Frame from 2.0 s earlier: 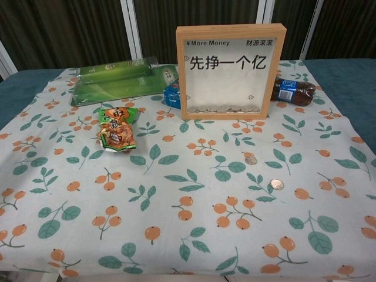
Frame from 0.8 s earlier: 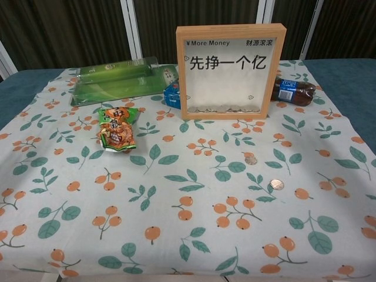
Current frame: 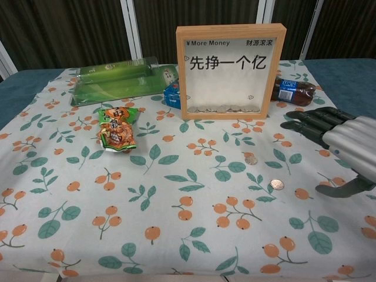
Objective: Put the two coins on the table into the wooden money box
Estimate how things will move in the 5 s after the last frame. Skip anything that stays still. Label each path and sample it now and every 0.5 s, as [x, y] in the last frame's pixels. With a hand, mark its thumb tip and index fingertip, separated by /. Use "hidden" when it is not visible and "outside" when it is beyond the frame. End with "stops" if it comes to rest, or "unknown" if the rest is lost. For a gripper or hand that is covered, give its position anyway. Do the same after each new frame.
shiny silver coin: [277, 184] [277, 184] [277, 184] [277, 184] [277, 184] [278, 184] [279, 187] [278, 186] [277, 181] [276, 158] [274, 118]
five-fingered robot hand: [317, 188]/[281, 125] [293, 198]/[274, 164] [286, 195]/[272, 173] [282, 193]/[272, 178] [281, 192]/[273, 182] [279, 190]/[273, 183] [277, 190]/[274, 185] [275, 190]/[273, 183] [275, 183]/[273, 179] [275, 160]/[274, 156] [276, 119]/[274, 115]

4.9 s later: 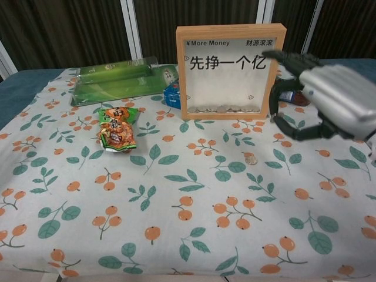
shiny silver coin: [274, 118] hidden hidden [246, 5] [242, 16] [237, 20] [236, 22] [234, 108] stops
five-fingered robot hand: [276, 119]/[274, 115] outside outside [247, 9]/[246, 2] [243, 21]/[243, 13] [238, 23]/[237, 16] [237, 25]/[237, 18] [241, 24]/[239, 12] [283, 16]/[276, 0] [357, 143]/[327, 73] [307, 156]/[279, 98]

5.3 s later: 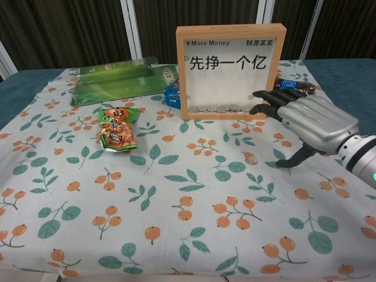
silver coin: [251, 160] [251, 160] [251, 160] [251, 160] [251, 161] [252, 161] [252, 161] [257, 163] [256, 163] [255, 158] [255, 138]
five-fingered robot hand: [277, 163]/[250, 113] [263, 172]/[243, 136] [258, 170]/[248, 150] [257, 169]/[248, 154] [256, 167]/[249, 157] [255, 166]/[249, 160] [254, 165]/[250, 160] [255, 165]/[253, 160] [255, 164]/[251, 155] [256, 160]/[254, 156] [257, 139]/[255, 135]

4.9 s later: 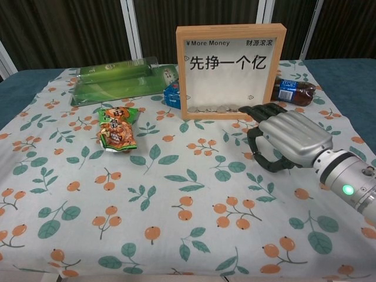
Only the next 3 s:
silver coin: [256, 154] [254, 74] hidden [244, 5] [235, 19] [233, 57] [231, 109]
five-fingered robot hand: [256, 156]/[255, 152] [258, 74]/[257, 69] outside [247, 8]/[245, 1] [238, 22]/[237, 15] [247, 21]/[242, 11] [260, 15]/[250, 0]

